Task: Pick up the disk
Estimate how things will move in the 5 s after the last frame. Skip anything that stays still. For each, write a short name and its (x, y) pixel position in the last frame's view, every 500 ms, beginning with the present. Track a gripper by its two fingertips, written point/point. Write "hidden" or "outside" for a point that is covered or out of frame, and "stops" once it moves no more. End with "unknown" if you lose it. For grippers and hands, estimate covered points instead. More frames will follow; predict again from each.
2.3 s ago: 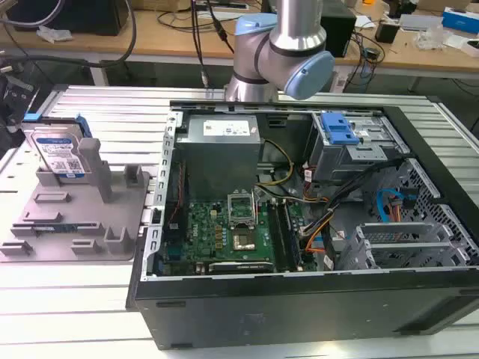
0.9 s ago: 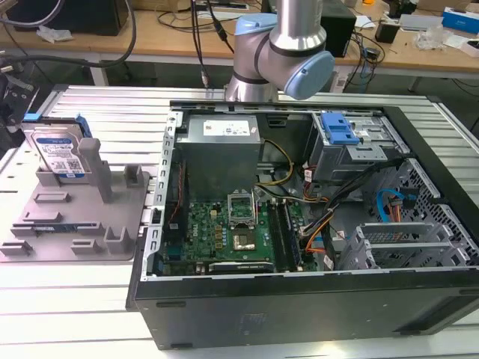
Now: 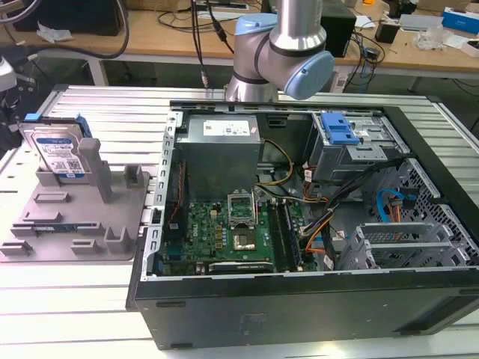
gripper: (3, 152)/(20, 141) (3, 152)/(20, 142) (2, 152)/(19, 143) (3, 153)/(20, 143) (5, 153)/(24, 143) (4, 155)/(27, 141) (4, 157)/(30, 139) (5, 157)/(29, 138) stops

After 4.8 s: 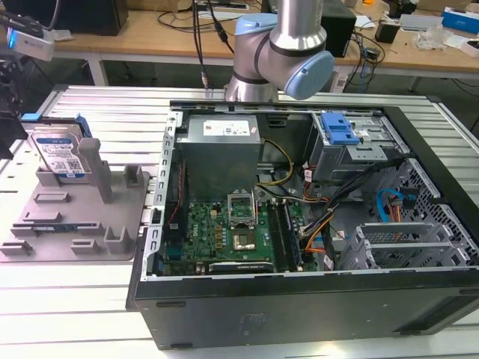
gripper: (10, 158)/(25, 137) (11, 158)/(25, 137) (12, 157)/(26, 136) (14, 151)/(29, 131) (16, 145)/(31, 125) (18, 139)/(34, 120) (18, 134)/(33, 116) (18, 128)/(32, 112) (19, 126)/(32, 110) stops

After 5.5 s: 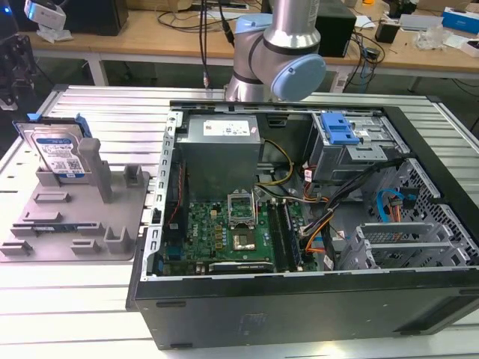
gripper: (22, 121)/(34, 108) (22, 122)/(34, 108) (24, 123)/(35, 110) (25, 125)/(36, 111) (27, 127)/(37, 112) (28, 129)/(39, 114) (29, 131)/(40, 116) (30, 133)/(41, 119) (31, 135)/(42, 120) stops

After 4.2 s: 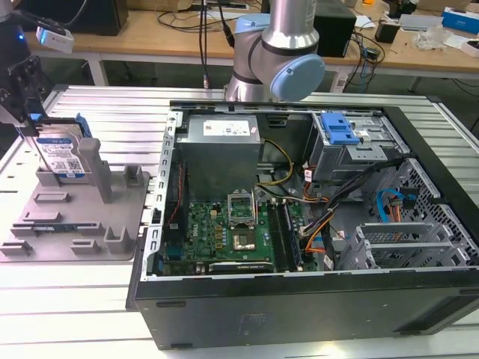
gripper: (31, 136)/(42, 121) (32, 137)/(42, 122) (33, 139)/(43, 124) (33, 140)/(43, 125) (34, 141)/(43, 126) (34, 141)/(43, 127) (36, 141)/(42, 130) (37, 141)/(42, 131) (37, 141)/(42, 132) (37, 141)/(41, 132) (35, 137)/(39, 128)

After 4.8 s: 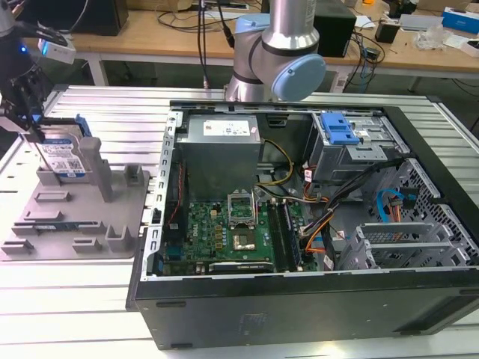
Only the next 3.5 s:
hard disk in blue caddy: (61, 149) (57, 140) (54, 132) (50, 123) (46, 115) (38, 99) (28, 78) (16, 56)
gripper: (37, 141)/(41, 132) (31, 131)/(36, 122) (26, 121)/(31, 112) (20, 111)/(25, 102) (15, 101)/(20, 92) outside outside outside

